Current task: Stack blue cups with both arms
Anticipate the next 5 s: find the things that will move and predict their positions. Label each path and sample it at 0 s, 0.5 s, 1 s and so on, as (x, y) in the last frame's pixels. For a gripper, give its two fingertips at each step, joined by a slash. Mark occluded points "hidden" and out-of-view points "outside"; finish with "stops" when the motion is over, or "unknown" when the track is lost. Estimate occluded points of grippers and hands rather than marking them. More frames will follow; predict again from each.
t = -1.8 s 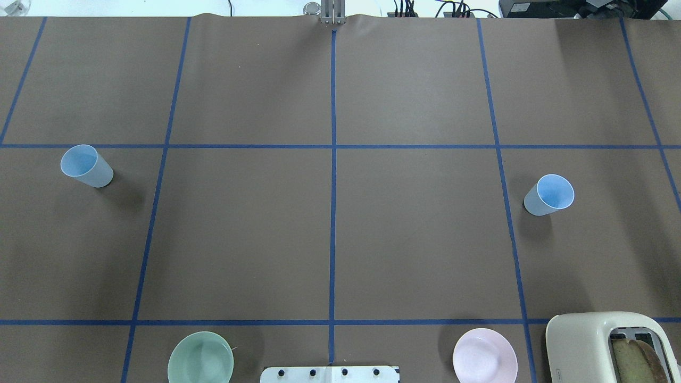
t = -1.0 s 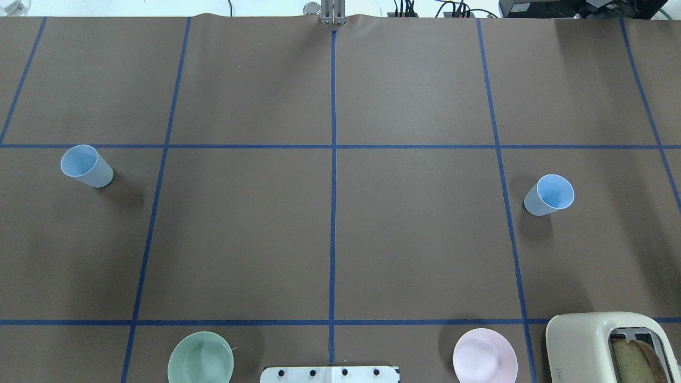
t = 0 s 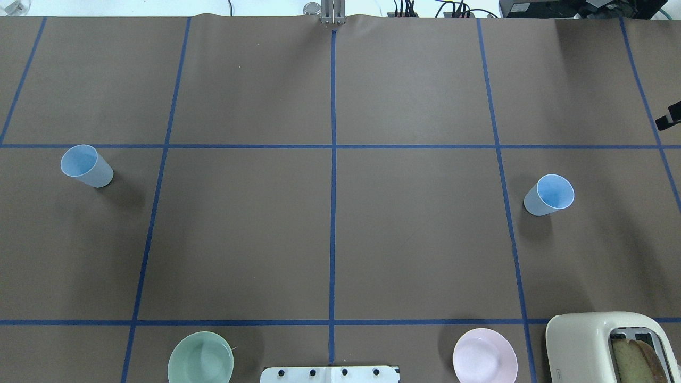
light blue cup: (87, 166) (87, 166) (87, 166) (87, 166) (87, 166) (88, 166) (91, 167) (103, 160) (134, 138) (190, 127) (242, 140)
robot's left gripper: outside outside/(28, 151) (22, 144)/(58, 148) (35, 144)/(68, 148) (47, 153)/(76, 157) (61, 161)/(78, 163) (70, 165)/(74, 165) (82, 161)/(83, 161) (112, 137)/(112, 137) (172, 129)/(173, 128) (227, 140)/(228, 140)
robot's right gripper: (659, 126)/outside (624, 148)/(662, 140) (604, 160)/(640, 150) (590, 166)/(625, 156) (582, 167)/(617, 157) (582, 167)/(617, 157) (581, 166)/(616, 156) (581, 167)/(615, 157) (577, 172)/(611, 161) (572, 182)/(605, 171) (568, 187)/(600, 175)

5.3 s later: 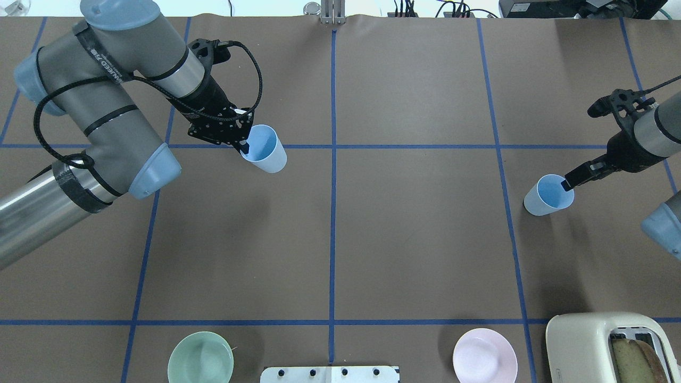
light blue cup: (264, 149) (287, 165) (302, 172) (305, 173) (305, 173) (306, 173) (311, 174) (320, 179) (324, 183) (326, 187) (328, 190)
light blue cup: (549, 195) (549, 195) (549, 195) (549, 195) (549, 195) (546, 194) (539, 186) (528, 170) (511, 158) (491, 147) (472, 136)
robot's left gripper: (245, 149)/(245, 149) (268, 165)/(269, 165) (284, 173)/(285, 173) (287, 174)/(288, 174) (287, 174)/(288, 174) (287, 174)/(288, 174) (297, 176)/(297, 175) (306, 179)/(306, 178) (307, 188)/(308, 188) (311, 191)/(312, 191) (310, 192)/(315, 191)
robot's right gripper: (565, 186)/(596, 175) (554, 181)/(585, 169) (549, 182)/(577, 171) (550, 187)/(578, 176) (553, 192)/(572, 184) (559, 189)/(560, 189) (554, 185)/(555, 185) (543, 169)/(544, 168) (523, 146)/(524, 145) (508, 136)/(509, 136) (489, 132)/(490, 132)

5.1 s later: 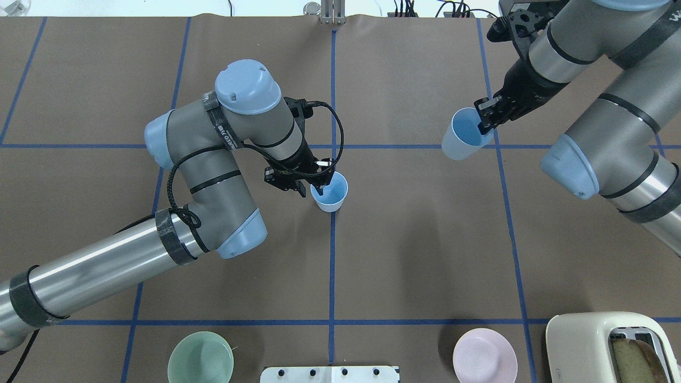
light blue cup: (467, 133) (438, 131) (400, 133) (366, 156) (342, 173) (333, 179) (330, 183) (329, 186) stops
robot's left gripper: (309, 192)/(316, 191) (297, 184)/(325, 181) (259, 156)/(288, 154) (194, 134)/(222, 134) (155, 127)/(184, 130) (149, 128)/(178, 132) (149, 128)/(178, 132) (149, 128)/(178, 132) (144, 124)/(174, 128) (112, 102)/(143, 107) (61, 86)/(92, 95)
robot's right gripper: (482, 131)/(483, 131) (457, 128)/(458, 128) (416, 132)/(417, 132) (382, 154)/(383, 154) (358, 172)/(359, 172) (352, 176)/(353, 176) (346, 176)/(347, 176) (344, 179)/(352, 178) (335, 171)/(374, 166) (381, 120)/(423, 119) (442, 81)/(482, 83)

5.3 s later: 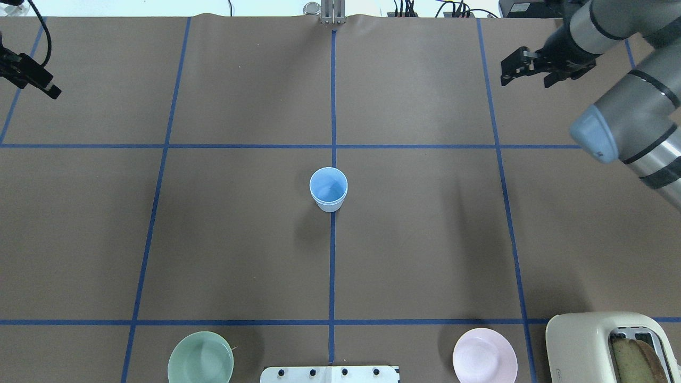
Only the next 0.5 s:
robot's left gripper: (25, 85)/(56, 95) outside
robot's right gripper: (504, 82)/(544, 83) (630, 91)/(673, 94)

